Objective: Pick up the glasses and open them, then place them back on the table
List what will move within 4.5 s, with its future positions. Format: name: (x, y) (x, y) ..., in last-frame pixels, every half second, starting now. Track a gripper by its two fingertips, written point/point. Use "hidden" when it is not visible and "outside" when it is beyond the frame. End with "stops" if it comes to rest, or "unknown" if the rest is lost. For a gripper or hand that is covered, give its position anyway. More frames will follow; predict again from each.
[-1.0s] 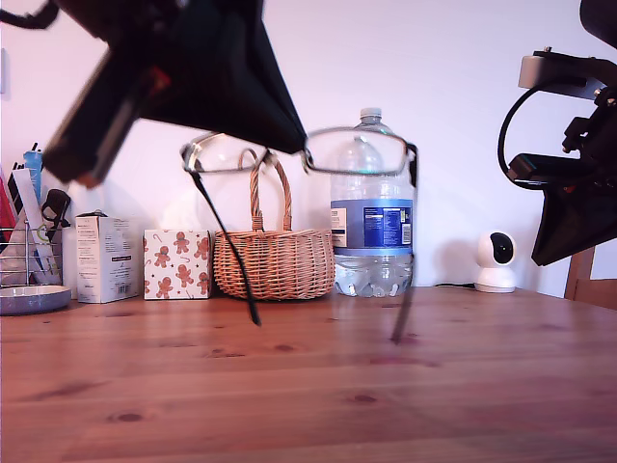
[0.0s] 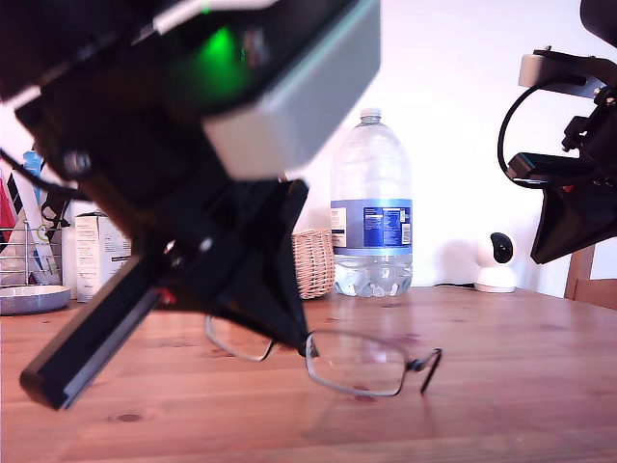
black-framed glasses: (320, 353) (312, 365) (303, 377) (294, 388) (284, 397) (275, 407) stops
robot's left gripper: (302, 336)/(302, 337) (282, 372)/(281, 373) (258, 386)/(257, 387) (247, 430)/(241, 439) (261, 388)/(241, 419) (233, 243)/(228, 257) (163, 165)/(164, 165) (75, 90)/(75, 90) outside outside
robot's right gripper: (538, 261)/(539, 261) (538, 260)/(539, 260) (534, 260)/(535, 260) (534, 259)/(534, 259) (533, 259)/(534, 259) (532, 257)/(532, 257) (543, 233)/(544, 233) (603, 130)/(604, 130) outside outside

